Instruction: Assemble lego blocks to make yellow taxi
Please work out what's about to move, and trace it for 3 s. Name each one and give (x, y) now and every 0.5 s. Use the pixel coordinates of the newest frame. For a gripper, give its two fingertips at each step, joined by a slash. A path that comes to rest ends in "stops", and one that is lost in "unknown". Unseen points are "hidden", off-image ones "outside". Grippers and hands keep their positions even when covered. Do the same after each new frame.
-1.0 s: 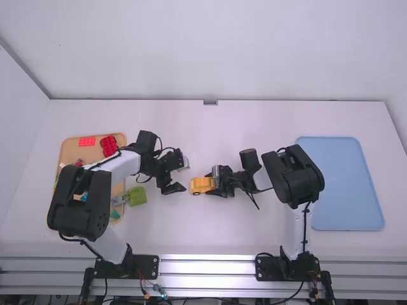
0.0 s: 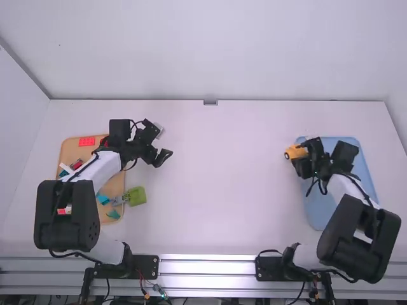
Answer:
yellow toy taxi: (297, 152) (333, 171) (326, 175) hidden hidden (326, 175) (326, 175)
robot's left gripper: (156, 137)/(172, 152) (146, 133)/(167, 140) (137, 132)/(160, 135) (120, 117)/(149, 124) (118, 122)/(144, 127) (116, 151)/(132, 152) (127, 171)/(132, 171)
robot's right gripper: (293, 159)/(306, 154) (325, 172)/(341, 175) (317, 170)/(344, 176) (308, 145)/(340, 147) (286, 147)/(313, 146) (284, 170)/(298, 170) (287, 176)/(293, 176)

